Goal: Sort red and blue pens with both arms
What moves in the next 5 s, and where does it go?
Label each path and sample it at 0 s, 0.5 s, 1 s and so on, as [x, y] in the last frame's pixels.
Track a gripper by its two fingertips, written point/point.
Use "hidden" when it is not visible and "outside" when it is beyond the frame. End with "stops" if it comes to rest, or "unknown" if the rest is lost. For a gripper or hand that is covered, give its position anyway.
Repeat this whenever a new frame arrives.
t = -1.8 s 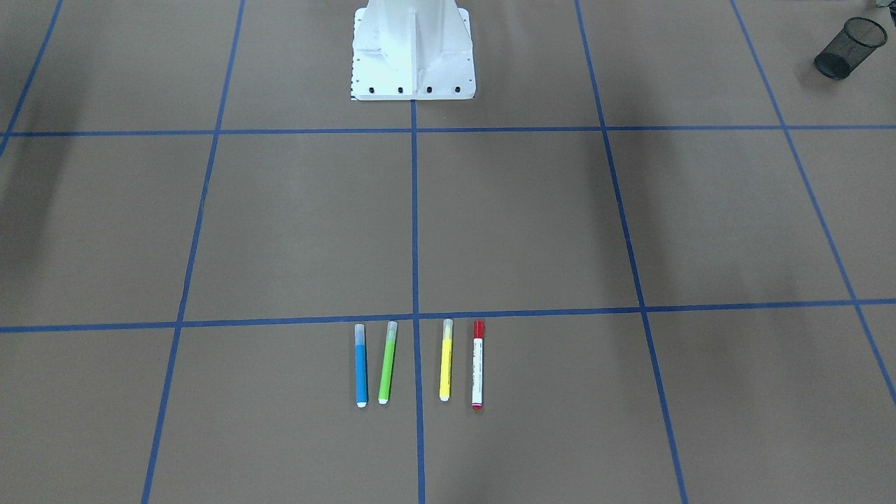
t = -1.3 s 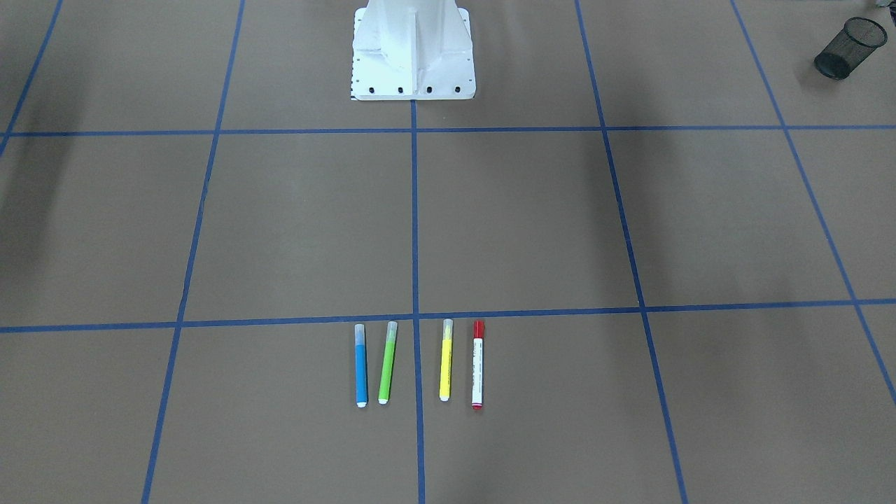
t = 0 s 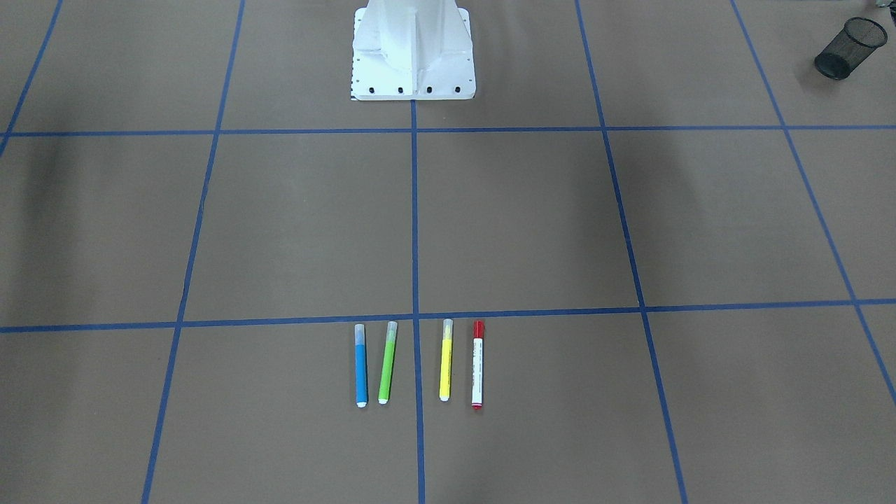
robot's right gripper: outside [72, 230]/outside [265, 248]/[199, 260] [354, 296]/[292, 299] [377, 318]/[320, 320] [372, 332]/[325, 335] [362, 340]/[330, 341] [364, 349]/[337, 350] [362, 350]/[339, 351] [358, 350]/[343, 351] [357, 350]/[346, 350]

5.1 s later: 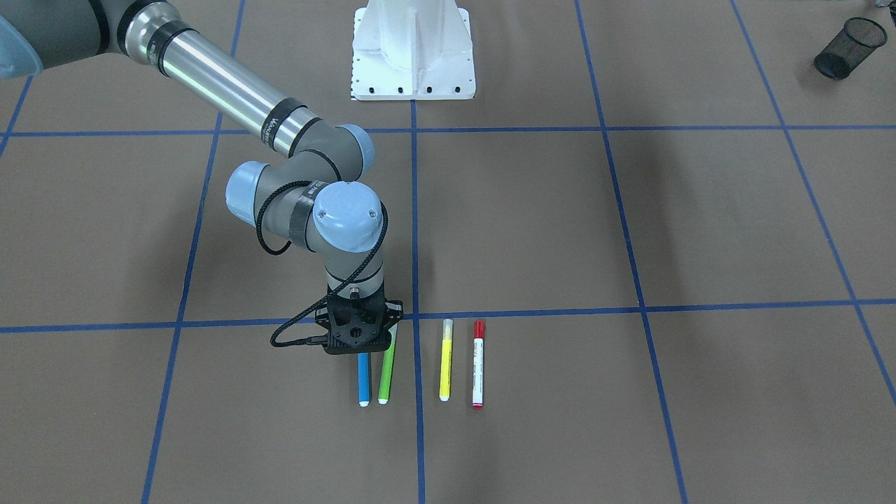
blue pen: [364, 364] [341, 336] [291, 305] [184, 267] [78, 230] hidden hidden hidden hidden hidden hidden
robot's right gripper: [357, 349]/[347, 350] [358, 329]/[347, 330] [289, 277]/[277, 279] [180, 238]/[167, 241] [61, 201]/[46, 205] outside outside outside outside outside outside

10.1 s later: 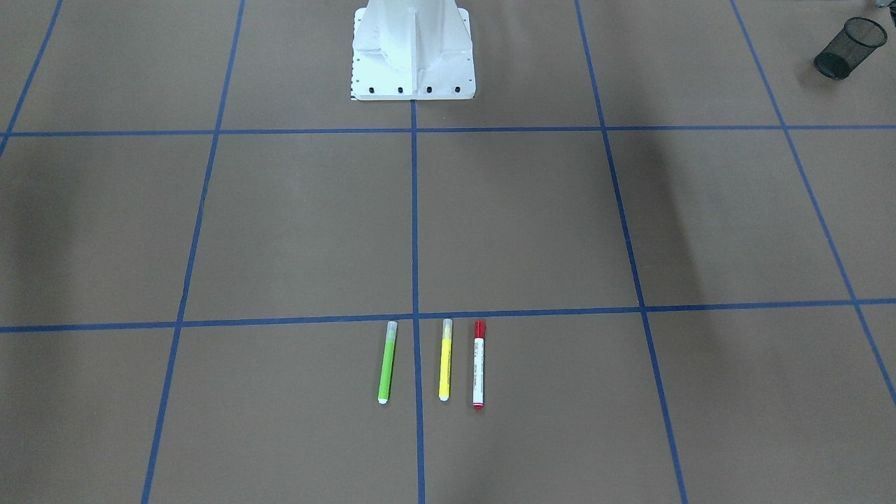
robot's left gripper: outside outside/[854, 211] [826, 257]/[778, 236] [723, 283]/[669, 266] [636, 306]/[581, 289] [586, 315]/[530, 302] [539, 322]/[484, 313] [514, 324]/[461, 322] [505, 342]/[458, 341] [491, 340]/[459, 338] [479, 338]/[462, 337]

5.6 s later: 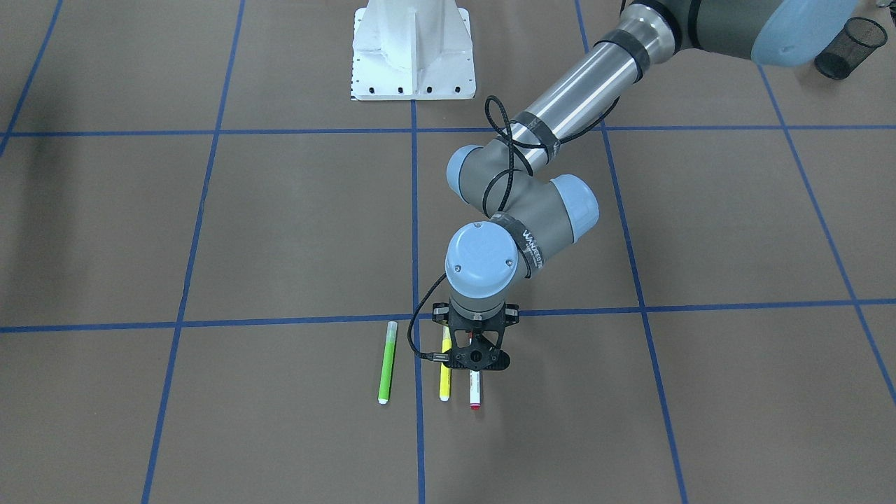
red and white pen: [475, 365] [503, 328] [533, 290] [625, 224] [747, 181] hidden hidden hidden [886, 7] [874, 10] [861, 12]
robot's left gripper: [473, 337]/[463, 337] [477, 319]/[466, 318] [540, 256]/[528, 254] [625, 191]/[614, 189] [743, 151]/[731, 149] [842, 118]/[831, 117] outside/[889, 83] outside/[895, 54] [856, 28]/[853, 29] [827, 5]/[825, 5] outside/[812, 1]

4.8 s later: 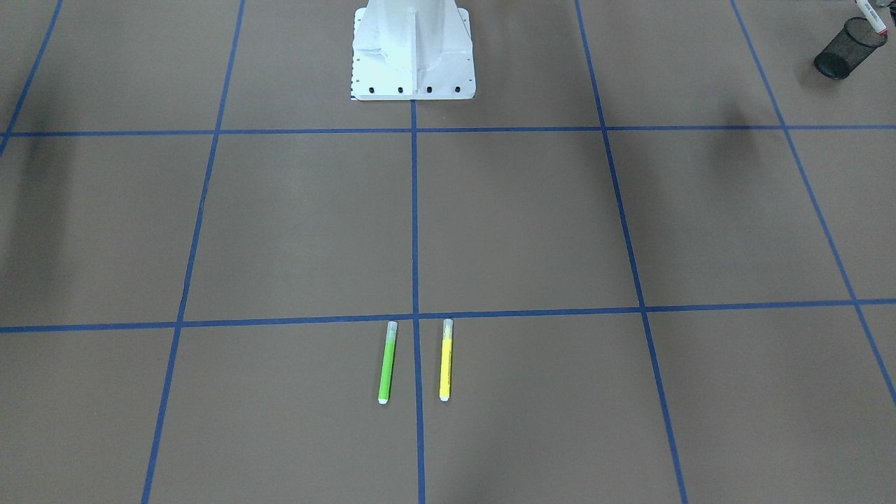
red and white pen: [868, 11] [852, 12] [838, 13] [861, 13] hidden hidden hidden [867, 7] [870, 8] stops
robot's left gripper: outside/[816, 0] [809, 0]/[809, 2] outside/[799, 2] outside/[814, 0] outside outside outside outside/[824, 1] outside/[830, 2] outside/[834, 1] [821, 0]/[821, 3]

